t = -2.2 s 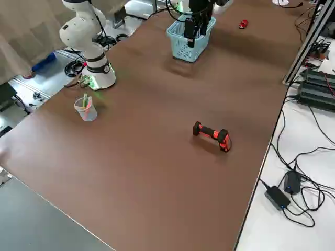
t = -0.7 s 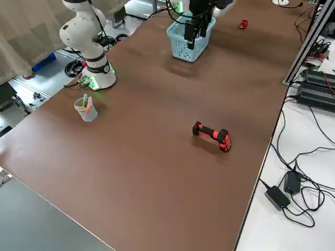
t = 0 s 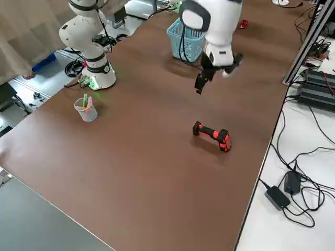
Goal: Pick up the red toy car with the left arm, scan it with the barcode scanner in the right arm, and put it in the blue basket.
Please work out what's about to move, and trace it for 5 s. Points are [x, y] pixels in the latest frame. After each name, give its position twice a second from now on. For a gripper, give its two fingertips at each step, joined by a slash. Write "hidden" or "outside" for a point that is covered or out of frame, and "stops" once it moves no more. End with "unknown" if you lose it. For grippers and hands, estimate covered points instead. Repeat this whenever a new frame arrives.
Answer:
red toy car: [243, 24] [243, 24] [243, 24] [243, 24] [243, 24] [244, 24] [244, 23] [246, 20] [250, 12] hidden hidden
black and orange barcode scanner: [214, 136] [214, 136] [214, 136] [214, 136] [214, 136] [214, 136] [214, 136] [214, 136] [214, 135] [216, 114] [218, 88]
robot's left gripper: outside [250, 6]/[241, 1] [251, 13]/[241, 9] [249, 20]/[240, 16] [249, 22]/[240, 18] [248, 24]/[239, 21] [246, 25]/[241, 23] [250, 22]/[245, 20] [255, 14]/[249, 13] [252, 7]/[246, 5] [243, 3]/[236, 1]
robot's right gripper: [199, 92]/[209, 80] [202, 117]/[212, 105] [202, 121]/[212, 109] [207, 128]/[217, 116] [209, 135]/[218, 123] [208, 137]/[217, 125] [210, 138]/[217, 128] [211, 137]/[216, 131] [212, 136]/[215, 132] [213, 126]/[217, 121] [218, 92]/[222, 87]

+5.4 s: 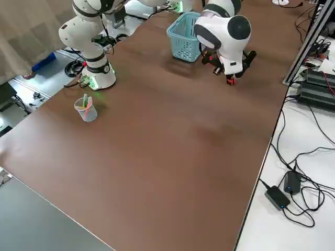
black and orange barcode scanner: [220, 67] [212, 48] [209, 36] [210, 31] [210, 28] [208, 32] [206, 35] [209, 59] [211, 84] [214, 110] [214, 123]
robot's left gripper: [235, 7]/[228, 5] [234, 17]/[226, 15] [229, 26]/[222, 25] [229, 25]/[222, 23] [228, 25]/[221, 23] [229, 25]/[221, 23] [229, 25]/[222, 23] [220, 17]/[214, 15] [199, 17]/[193, 15] [192, 25]/[187, 22] [189, 32]/[184, 29]
robot's right gripper: [219, 71]/[223, 65] [211, 50]/[214, 43] [210, 28]/[213, 20] [211, 26]/[214, 19] [209, 29]/[212, 22] [207, 32]/[209, 25] [206, 39]/[208, 32] [208, 62]/[211, 56] [215, 99]/[220, 93] [215, 119]/[219, 114] [212, 128]/[216, 123]

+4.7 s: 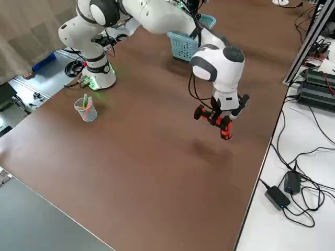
black and orange barcode scanner: [215, 121] [214, 125] [212, 128] stops
robot's left gripper: [191, 28]/[186, 25] [190, 35]/[185, 31] [191, 39]/[187, 35] [192, 44]/[188, 41] [190, 46]/[186, 43] [191, 46]/[186, 42] [191, 45]/[186, 40] [195, 31]/[190, 26] [219, 7]/[210, 2] outside outside
robot's right gripper: [213, 124]/[216, 119] [212, 129]/[216, 124] [209, 130]/[212, 125] [208, 130]/[211, 125] [207, 131]/[212, 122] [210, 129]/[218, 117] [220, 115]/[228, 102] [210, 83]/[219, 70] [198, 53]/[210, 41] [182, 41]/[195, 29] [178, 39]/[192, 28]

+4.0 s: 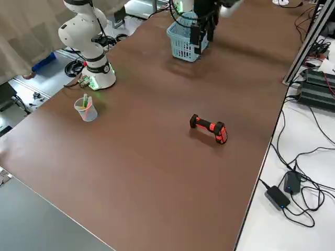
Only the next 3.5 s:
robot's left gripper: [219, 7]/[210, 2] outside outside outside outside stops
robot's right gripper: [198, 53]/[210, 41] [182, 41]/[195, 29] [178, 39]/[192, 28] [179, 36]/[193, 24] [177, 40]/[191, 28] [175, 37]/[189, 26] stops

